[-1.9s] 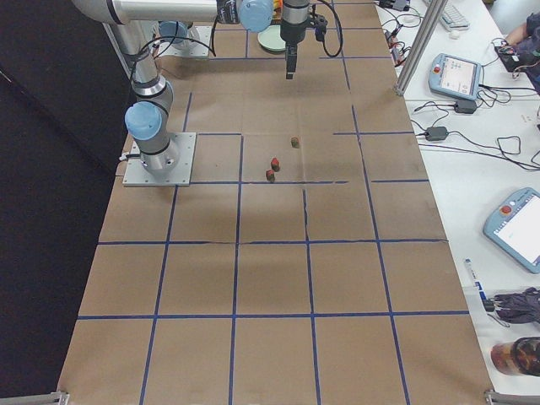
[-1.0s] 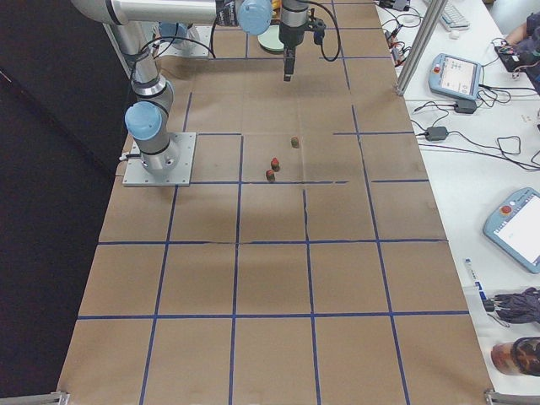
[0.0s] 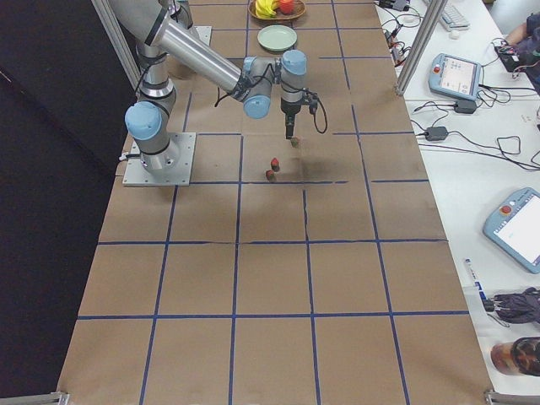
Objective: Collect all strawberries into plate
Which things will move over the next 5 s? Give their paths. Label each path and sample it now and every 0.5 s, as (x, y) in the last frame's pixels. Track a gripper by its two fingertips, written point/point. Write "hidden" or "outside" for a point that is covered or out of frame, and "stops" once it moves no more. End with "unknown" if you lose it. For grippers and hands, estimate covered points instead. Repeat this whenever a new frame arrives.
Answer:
dark strawberry: (294, 143) (294, 143) (297, 141) (299, 139) (301, 133) (295, 106) (293, 91) stops
robot's left gripper: outside outside outside outside outside outside outside outside outside outside/(267, 2) (279, 10)/(279, 21)
robot's right gripper: (289, 123)/(288, 139) (293, 130)/(292, 146) (294, 135)/(294, 146) (295, 137)/(295, 144) (301, 133)/(301, 139) (301, 105)/(301, 111) (289, 84)/(288, 90) (293, 84)/(292, 90) (295, 75)/(293, 88) (291, 86)/(290, 101) (279, 122)/(280, 139)

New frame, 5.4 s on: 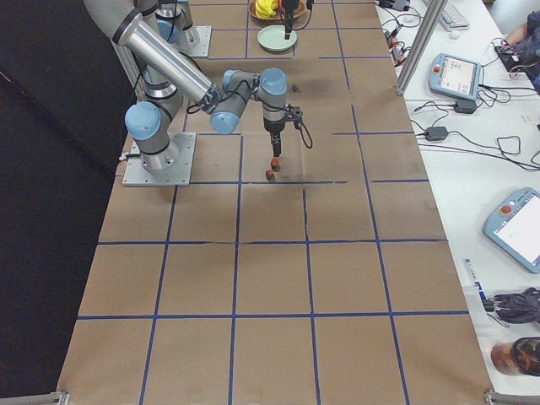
dark strawberry: (294, 88) (294, 88) (294, 88) (295, 86) (296, 80) (297, 74) hidden hidden hidden hidden hidden
red strawberry: (275, 164) (275, 164) (275, 164) (277, 163) (283, 159) (289, 155) (294, 129) (296, 111) (296, 102) (297, 92) (295, 89)
robot's left gripper: (288, 30)/(289, 41) (296, 53)/(296, 64) (298, 67)/(298, 78) (297, 75)/(297, 86) (296, 81)/(297, 90) (297, 81)/(297, 85) (292, 45)/(291, 50) (274, 32)/(273, 36) (272, 31)/(270, 36) (273, 29)/(270, 37) (279, 28)/(275, 38)
robot's right gripper: (274, 140)/(276, 157) (271, 149)/(273, 167) (271, 153)/(273, 168) (274, 158)/(275, 165) (277, 158)/(278, 164) (286, 154)/(287, 161) (296, 130)/(296, 136) (293, 94)/(292, 100) (295, 87)/(295, 92) (297, 86)/(297, 91) (300, 77)/(298, 91)

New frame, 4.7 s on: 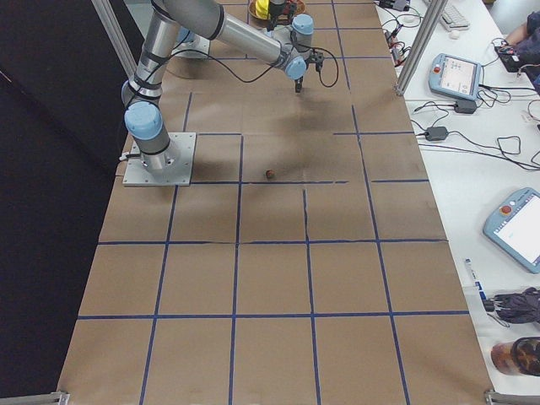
red strawberry: (297, 89) (293, 89) (293, 89) (293, 89) (293, 89) (292, 88) (291, 86) (292, 81) (287, 49) (278, 33) hidden
red strawberry: (270, 175) (270, 175) (270, 175) (270, 175) (270, 175) (270, 175) (270, 176) (270, 178) (273, 174) (283, 150) (294, 119)
robot's left gripper: (275, 27)/(271, 37) (281, 29)/(278, 40) (286, 40)/(285, 50) (292, 60)/(292, 70) (299, 77)/(300, 87) (297, 81)/(298, 90) (296, 85)/(296, 89) (298, 78)/(298, 81) (294, 44)/(293, 48) (283, 32)/(281, 35) (282, 29)/(279, 36)
robot's right gripper: (298, 83)/(298, 92) (300, 73)/(299, 88) (299, 84)/(299, 99) (282, 121)/(283, 138) (267, 151)/(269, 170) (266, 161)/(268, 180) (268, 166)/(269, 184) (268, 172)/(269, 180) (271, 170)/(271, 177) (280, 150)/(281, 157) (294, 113)/(293, 119)

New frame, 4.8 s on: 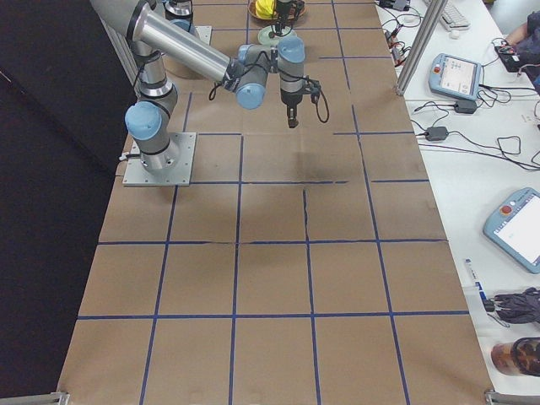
red strawberry: (294, 123) (296, 110) (299, 98) (300, 88) (300, 89) (300, 89) (300, 89) (300, 89) (300, 89) (301, 87) hidden
robot's left gripper: (282, 31)/(280, 35) (283, 30)/(279, 38) (284, 37)/(282, 44) (286, 43)/(286, 51) (285, 49)/(286, 57) (286, 53)/(288, 62) (294, 71)/(297, 81) (296, 81)/(299, 91) (298, 82)/(301, 92) (299, 85)/(301, 91) (302, 68)/(303, 74)
robot's right gripper: (291, 125)/(290, 131) (297, 93)/(297, 99) (299, 85)/(299, 91) (301, 82)/(300, 91) (307, 75)/(306, 90) (305, 76)/(305, 92) (286, 62)/(286, 79) (282, 58)/(283, 75) (280, 55)/(280, 72) stops

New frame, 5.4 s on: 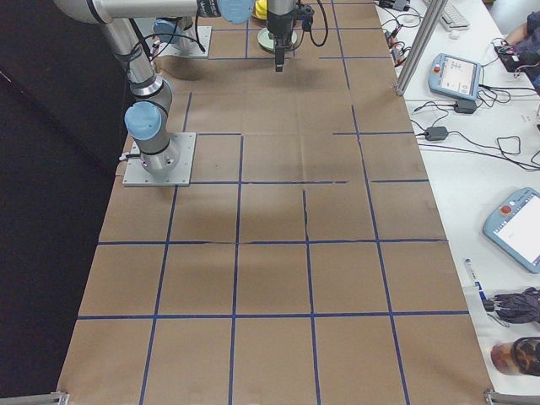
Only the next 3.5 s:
robot's left gripper: (291, 44)/(289, 50) (275, 34)/(274, 39) (276, 33)/(273, 42) (278, 22)/(276, 33) outside/(274, 4) outside outside outside

